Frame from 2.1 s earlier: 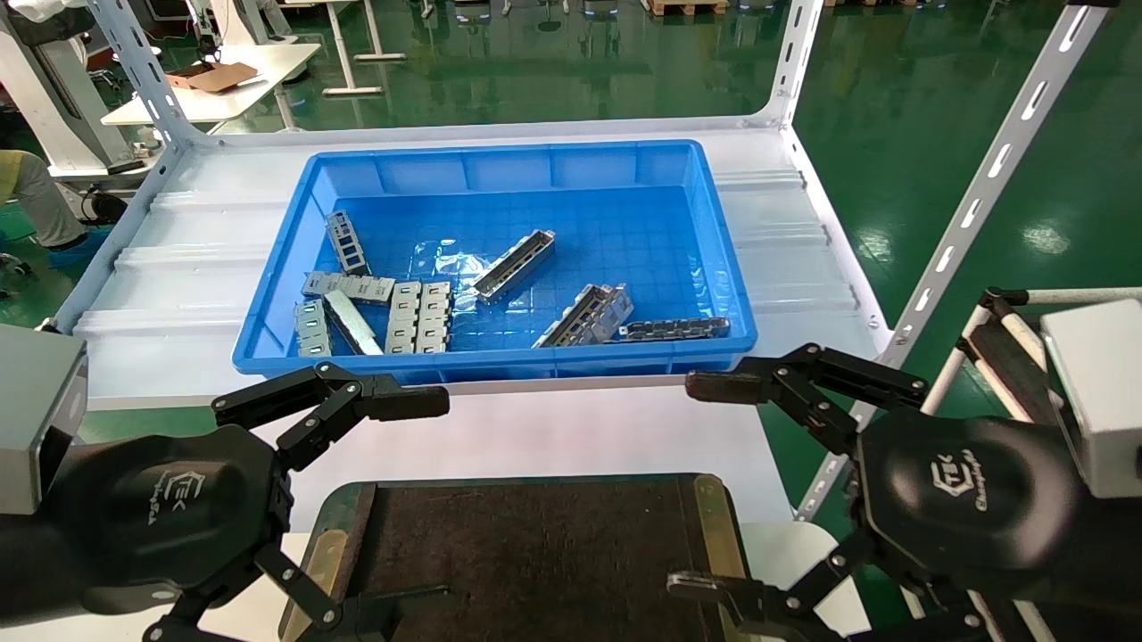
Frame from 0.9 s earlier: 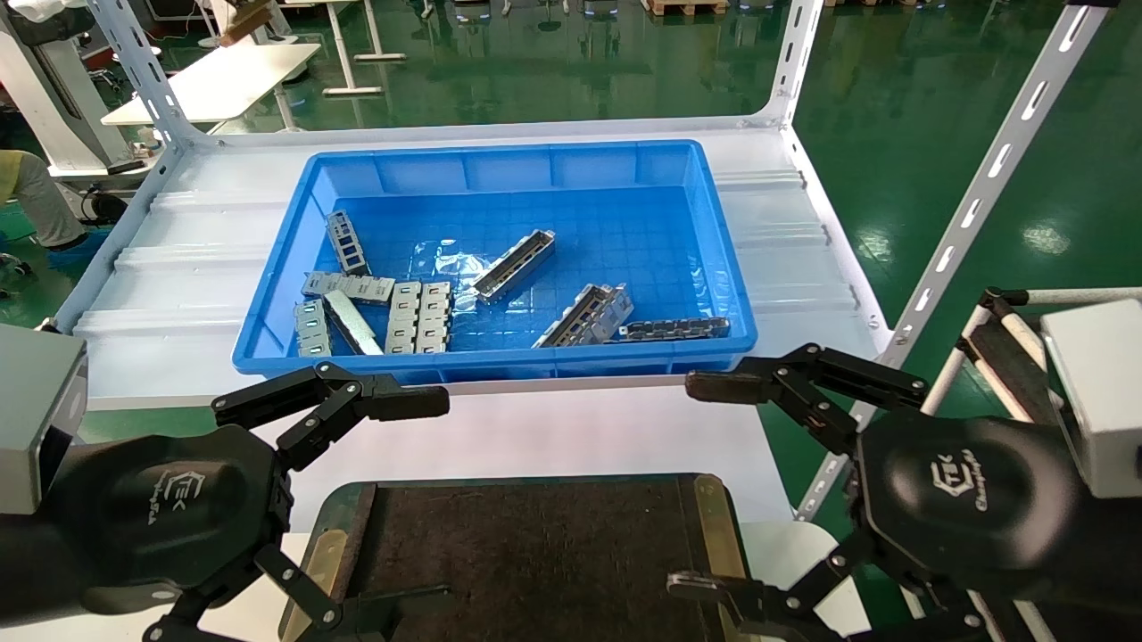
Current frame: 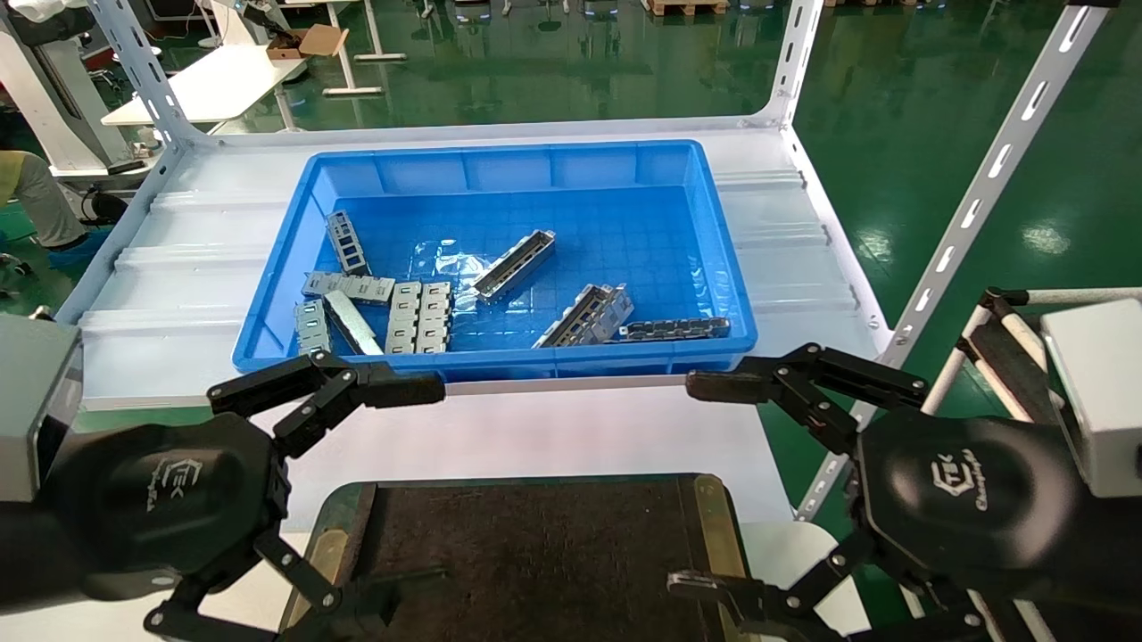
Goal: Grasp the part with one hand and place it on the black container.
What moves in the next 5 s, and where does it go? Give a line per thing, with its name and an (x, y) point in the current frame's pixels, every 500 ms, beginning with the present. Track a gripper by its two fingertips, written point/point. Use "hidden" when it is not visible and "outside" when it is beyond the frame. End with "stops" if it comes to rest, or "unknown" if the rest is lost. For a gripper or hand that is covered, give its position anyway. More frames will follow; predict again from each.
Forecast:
slotted metal part: (514, 266) (514, 266) (514, 266) (514, 266) (514, 266) (514, 266) (514, 266) (515, 266) (524, 269) (557, 278) (590, 287)
robot's left gripper: (436, 542)/(430, 395) (460, 424)/(436, 311) (503, 312)/(466, 234) (521, 271)/(482, 211) (527, 271)/(485, 221) (519, 283)/(474, 241) (513, 286)/(468, 250) (510, 289)/(475, 262) (510, 281)/(494, 268) (532, 251)/(520, 240) (564, 276)/(554, 262)
robot's right gripper: (744, 567)/(746, 411) (745, 567)/(746, 411) (745, 567)/(746, 411) (745, 567)/(746, 411) (745, 567)/(746, 411) (745, 567)/(746, 411) (739, 559)/(741, 416) (723, 531)/(727, 434) (714, 495)/(715, 461) (713, 482)/(713, 474) (713, 481)/(713, 474)

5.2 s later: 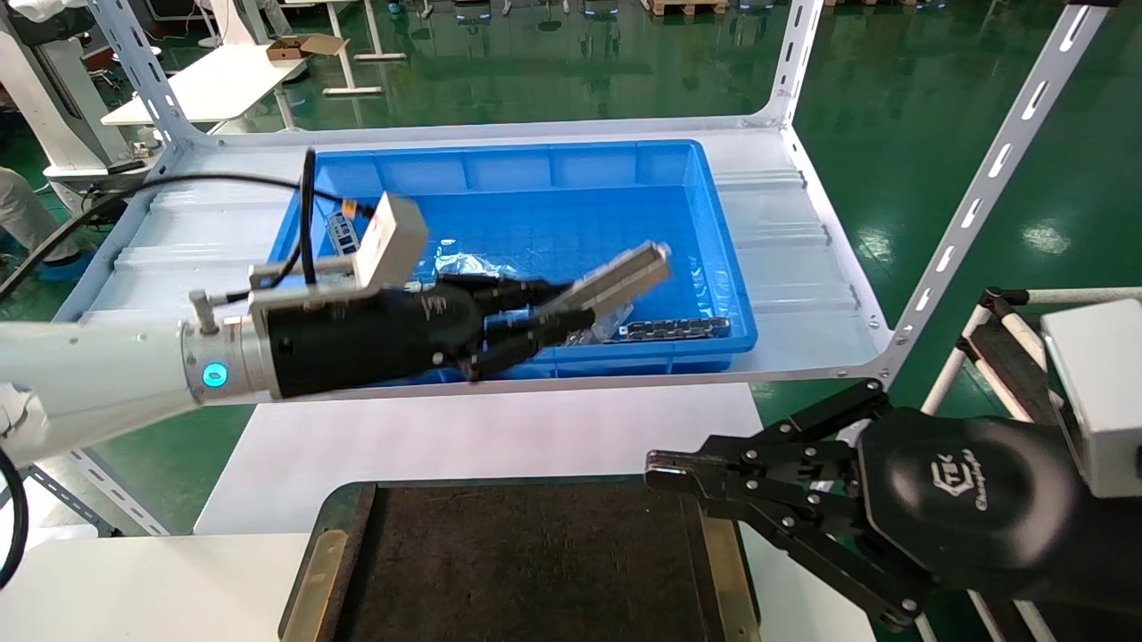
slotted metal part: (603, 291) (655, 502) (652, 587) (616, 584) (599, 562) (583, 539) (570, 525) (561, 524) (550, 527) (540, 532) (535, 533)
black tray: (519, 569) (519, 569) (519, 569) (519, 569) (519, 569) (519, 569) (519, 569) (519, 569) (514, 569) (502, 571) (496, 574)
robot's left gripper: (579, 327)/(570, 311) (624, 522)/(617, 502) (629, 640)/(619, 623) (605, 620)/(592, 608) (588, 585)/(574, 577) (582, 556)/(567, 553) (572, 546)/(557, 544) (561, 546)/(547, 546) (548, 551)/(533, 552) (549, 557)/(522, 561) (572, 536)/(524, 542)
robot's right gripper: (713, 481)/(713, 474) (713, 481)/(713, 474) (713, 481)/(713, 474) (713, 481)/(713, 474) (713, 481)/(713, 474) (713, 481)/(713, 474) (713, 481)/(713, 474) (713, 481)/(713, 474) (713, 484)/(714, 472) (716, 506)/(718, 452) (730, 544)/(733, 424)

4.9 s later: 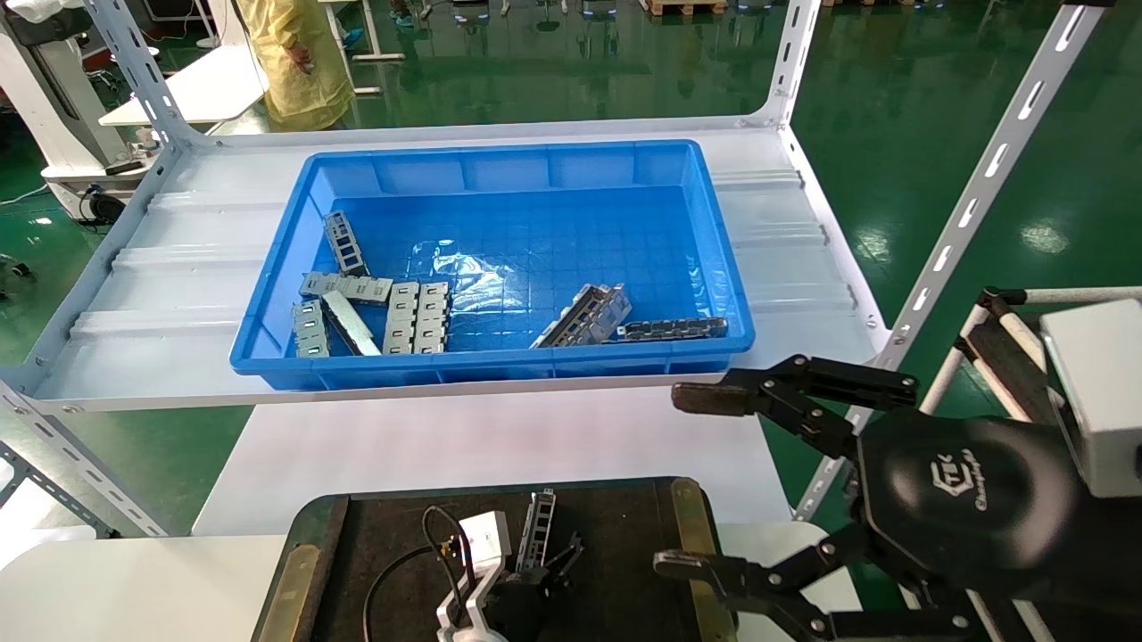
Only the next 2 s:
robot's left gripper: (567, 541)/(523, 548) (582, 524)/(525, 527) (574, 520)/(516, 509) (565, 540)/(512, 514) (551, 573)/(507, 524)
robot's right gripper: (726, 536)/(729, 430) (741, 561)/(743, 414) stops

